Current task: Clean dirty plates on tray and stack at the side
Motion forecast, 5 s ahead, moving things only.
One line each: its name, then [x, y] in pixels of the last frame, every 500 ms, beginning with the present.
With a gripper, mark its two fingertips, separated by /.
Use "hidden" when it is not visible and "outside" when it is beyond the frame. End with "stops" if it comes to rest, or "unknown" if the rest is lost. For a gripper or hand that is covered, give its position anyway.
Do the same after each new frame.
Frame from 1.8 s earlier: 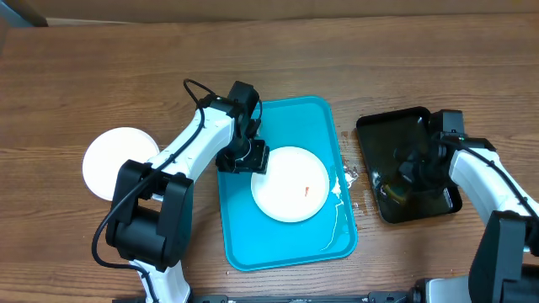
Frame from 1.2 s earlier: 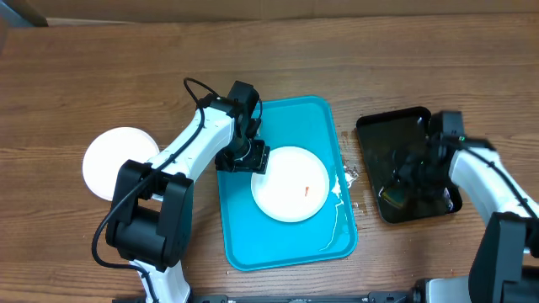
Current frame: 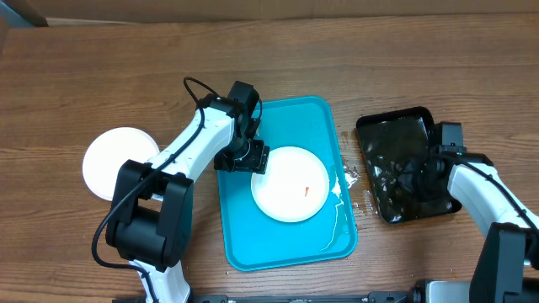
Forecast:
green and yellow sponge: hidden [403, 189] [403, 189] [404, 191] [384, 188] [330, 176] [290, 168] [303, 173] [313, 175] [329, 172] [344, 169]
robot's left gripper: [236, 170]/[263, 172] [235, 169]/[264, 172] [236, 170]/[264, 172] [251, 175]/[252, 175] stops
robot's right gripper: [406, 188]/[407, 188] [400, 175]/[417, 184] [406, 192]/[410, 195] [408, 199]/[408, 199] [401, 168]/[401, 168] [307, 163]/[307, 163] [291, 169]/[291, 169] [325, 187]/[325, 187] [307, 182]/[307, 182] [321, 184]/[321, 184] [353, 166]/[353, 166]

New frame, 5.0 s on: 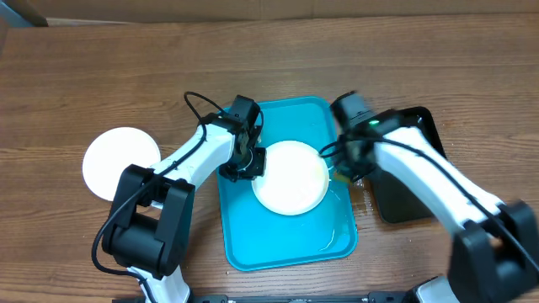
white plate with a sauce stain: [290, 178] [285, 180] [305, 154] [349, 123] [402, 97] [406, 101] [401, 101] [372, 103] [310, 106] [193, 126] [126, 154]
green and yellow sponge: [344, 169] [382, 162] [391, 173] [395, 178] [395, 178] hidden hidden hidden [395, 178] stops
robot's left gripper: [253, 176]/[253, 176] [248, 174]/[248, 174] [256, 150]/[256, 150] [330, 102]/[330, 102] [372, 82]/[372, 82] [386, 81]/[387, 81] [384, 81]/[384, 81] [375, 88]/[375, 89] [324, 98]/[324, 98] [135, 125]/[136, 125] [89, 181]/[92, 178]
robot's right gripper: [353, 166]/[353, 166] [393, 161]/[393, 161] [398, 163]/[417, 179] [424, 157]/[441, 176] [424, 159]/[441, 179] stops

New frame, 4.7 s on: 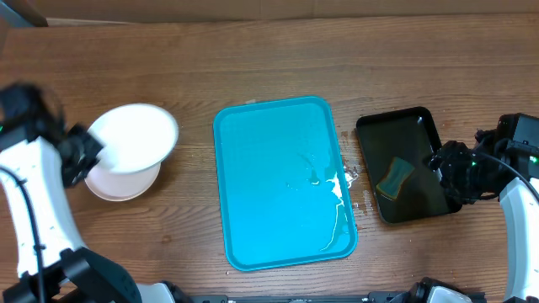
white plate with a sauce stain: [132, 139] [122, 163] stops
robot's left gripper: [97, 162]/[97, 161] [85, 187]/[98, 171] [123, 127]/[145, 118] [157, 155]/[209, 166] [157, 161]/[208, 170] [161, 157]/[211, 164] [167, 151]/[215, 156] [174, 148]/[219, 151] [180, 148]/[223, 149] [183, 150]/[225, 150] [198, 150]/[242, 161]
robot's right gripper: [423, 163]/[440, 182] [422, 163]/[440, 182] [420, 151]/[448, 170] [358, 172]/[396, 162] [351, 168]/[389, 161] [360, 162]/[402, 151] [406, 168]/[457, 161] [389, 173]/[434, 166] [386, 173]/[429, 167] stops

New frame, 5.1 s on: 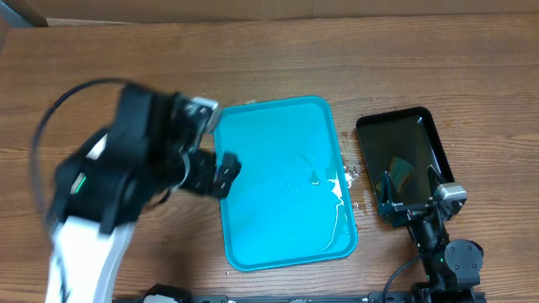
robot's left gripper: [192, 154]/[238, 168] [140, 136]/[198, 150] [150, 169]/[200, 177] [166, 173]/[209, 179] stops

